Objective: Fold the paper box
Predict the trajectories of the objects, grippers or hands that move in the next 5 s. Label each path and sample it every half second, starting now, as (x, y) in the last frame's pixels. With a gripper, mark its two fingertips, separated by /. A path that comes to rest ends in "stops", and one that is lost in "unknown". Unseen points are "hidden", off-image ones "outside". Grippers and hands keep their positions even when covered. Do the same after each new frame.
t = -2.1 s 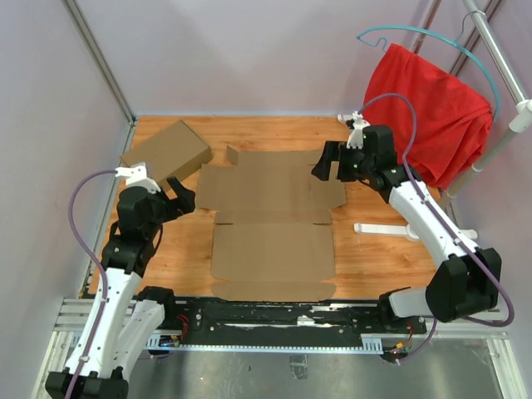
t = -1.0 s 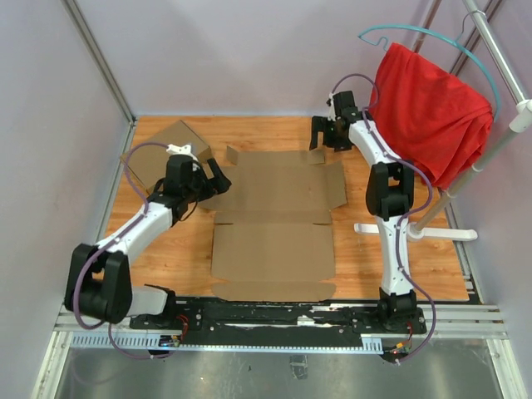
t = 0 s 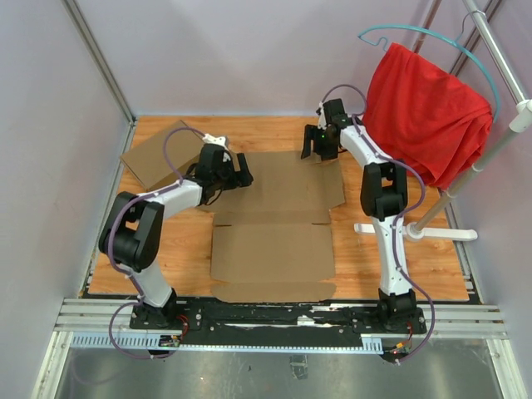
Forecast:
robot's left gripper: (229, 182)/(252, 178) (242, 183)/(263, 181) (246, 182)/(267, 180) (249, 181)/(270, 179) (241, 177)/(263, 173) (222, 142)/(244, 135) (228, 148)/(249, 143) (236, 151)/(255, 145) (246, 155)/(264, 149) (248, 157)/(265, 151) (229, 147)/(252, 139)
robot's right gripper: (302, 158)/(319, 160) (293, 161)/(310, 161) (289, 155)/(307, 153) (285, 157)/(303, 155) (292, 158)/(311, 155) (309, 148)/(329, 147) (303, 155)/(322, 155) (301, 155)/(319, 155) (296, 157)/(314, 158) (292, 158)/(310, 159) (303, 150)/(327, 150)

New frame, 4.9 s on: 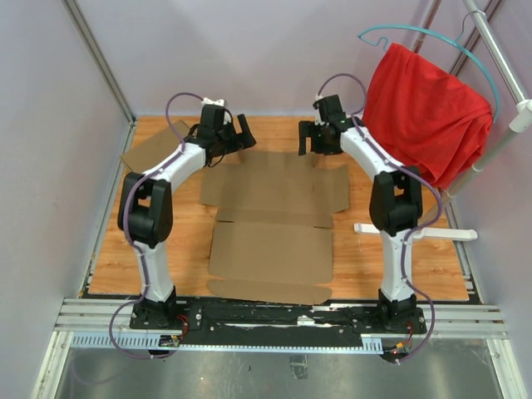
robot's left gripper: (232, 149)/(255, 142) (213, 205)/(236, 197) (205, 206)/(228, 197) (207, 209)/(228, 199) (210, 214)/(230, 205) (215, 216)/(234, 207) (218, 208)/(236, 199) (224, 206)/(241, 197) (230, 204)/(248, 196) (232, 209)/(250, 201) (232, 209)/(250, 201)
robot's right gripper: (300, 154)/(323, 154) (314, 229)/(339, 229) (315, 229)/(340, 233) (313, 228)/(337, 233) (309, 220)/(331, 226) (307, 216)/(329, 223) stops

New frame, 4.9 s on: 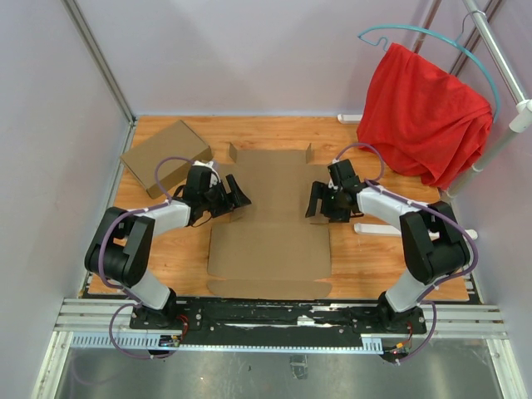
robot's left gripper: (232, 209)/(250, 201) (233, 209)/(250, 202) (238, 206)/(254, 199) (237, 207)/(253, 200) (235, 214)/(252, 206) (213, 168)/(235, 159) (213, 156)/(234, 148) (210, 152)/(231, 145) (210, 154)/(231, 148) (202, 144)/(224, 137) (206, 132)/(227, 128)
robot's right gripper: (307, 215)/(329, 220) (300, 211)/(321, 216) (287, 210)/(307, 213) (278, 209)/(297, 211) (284, 207)/(305, 206) (301, 159)/(325, 156) (297, 155)/(318, 152) (296, 148)/(308, 146) (300, 150)/(301, 150) (304, 147)/(305, 147) (301, 142)/(302, 142)

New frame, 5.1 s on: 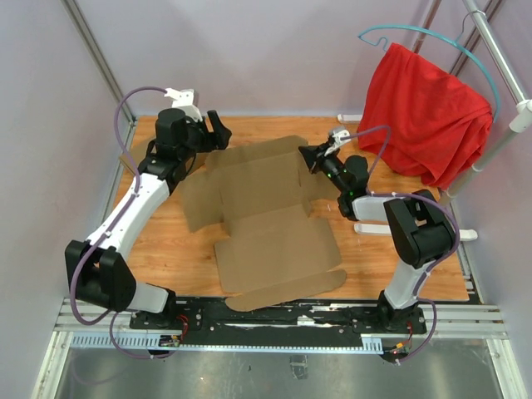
unfolded brown cardboard box blank: (269, 220) (264, 228) (263, 232) (272, 239) (274, 231) (268, 217) (268, 215) (268, 217) stops
robot's left gripper: (208, 133)/(230, 132) (229, 147)/(249, 154) (231, 155)/(249, 161) (244, 169)/(249, 171) (246, 172)/(246, 172) (239, 155)/(239, 155) (245, 171)/(245, 171) (243, 175)/(243, 175) (247, 180)/(247, 180) (246, 183)/(246, 183) (248, 185)/(248, 185)
robot's right gripper: (300, 146)/(300, 146) (297, 154)/(297, 153) (295, 160)/(296, 160) (294, 163)/(295, 162) (292, 164)/(303, 157) (304, 174)/(315, 170) (297, 207)/(306, 205) (301, 163)/(312, 162) (296, 153)/(304, 150) (295, 139)/(302, 136) (285, 135)/(289, 133)

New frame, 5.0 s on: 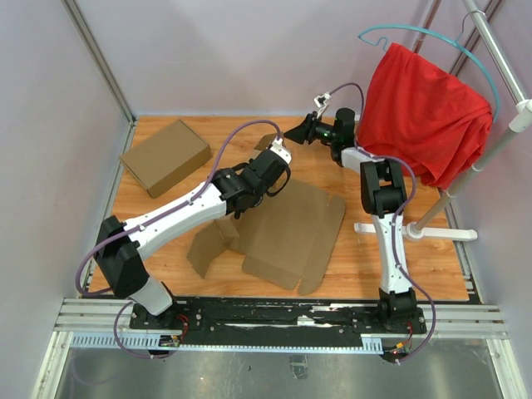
robot's left gripper: (248, 185)/(248, 185) (248, 185)/(248, 185) (248, 186)/(248, 186) (249, 185)/(249, 185) (251, 186)/(251, 186) (253, 186)/(253, 186) (256, 187)/(256, 187) (256, 187)/(256, 187) (254, 187)/(254, 187) (255, 187)/(256, 188) (256, 178)/(267, 184)
robot's right gripper: (284, 134)/(288, 132) (281, 141)/(281, 138) (281, 160)/(279, 157) (279, 168)/(276, 165) (273, 177)/(271, 173) (274, 171)/(273, 168) (283, 164)/(283, 160) (273, 169)/(274, 162) (266, 171)/(268, 164) (260, 166)/(261, 164) (266, 165)/(266, 165)

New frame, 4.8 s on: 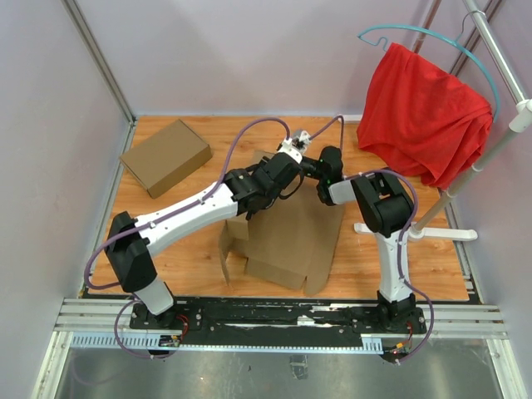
unfolded brown cardboard box blank: (280, 222) (273, 225) (266, 228) (263, 228) (263, 227) (263, 227) (263, 227) (278, 219) (296, 202) (299, 196) (298, 198)
robot's left gripper: (256, 183)/(266, 189) (237, 163)/(251, 166) (245, 178)/(249, 178) (253, 183)/(254, 183) (255, 189)/(256, 189) (259, 196)/(259, 196) (254, 186)/(254, 186) (222, 179)/(234, 178) (213, 148)/(231, 146) (215, 131)/(227, 129) (227, 161)/(236, 161)
robot's right gripper: (264, 166)/(265, 165) (267, 167)/(267, 167) (283, 168)/(284, 168) (287, 169)/(287, 168) (287, 169)/(287, 168) (286, 182)/(291, 179) (281, 181)/(286, 178) (305, 181)/(306, 181) (351, 174)/(352, 174) (339, 181)/(339, 181) (334, 177)/(334, 177)

